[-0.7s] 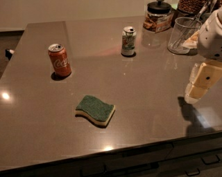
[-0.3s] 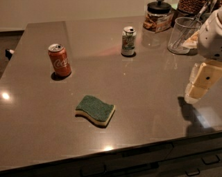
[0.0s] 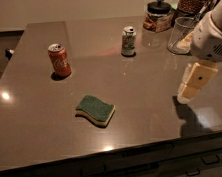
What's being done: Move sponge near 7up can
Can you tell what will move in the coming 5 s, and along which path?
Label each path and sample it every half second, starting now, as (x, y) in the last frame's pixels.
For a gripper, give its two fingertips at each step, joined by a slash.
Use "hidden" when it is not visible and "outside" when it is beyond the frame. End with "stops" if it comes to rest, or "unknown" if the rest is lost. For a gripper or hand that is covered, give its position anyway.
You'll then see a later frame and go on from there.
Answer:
green and yellow sponge: (95, 111) (95, 111) (95, 111) (95, 111) (95, 111) (97, 107) (101, 96) (108, 81) (119, 68) (127, 61) (132, 60)
robot gripper: (182, 101)/(178, 46) (150, 108)/(148, 55) (120, 118)/(119, 66) (105, 130)/(104, 79) (97, 133)/(96, 87) (95, 126)/(94, 89) (99, 110)/(100, 81) (104, 91)/(108, 70) (113, 76)/(118, 59) (120, 68)/(125, 53) (126, 66)/(131, 52)

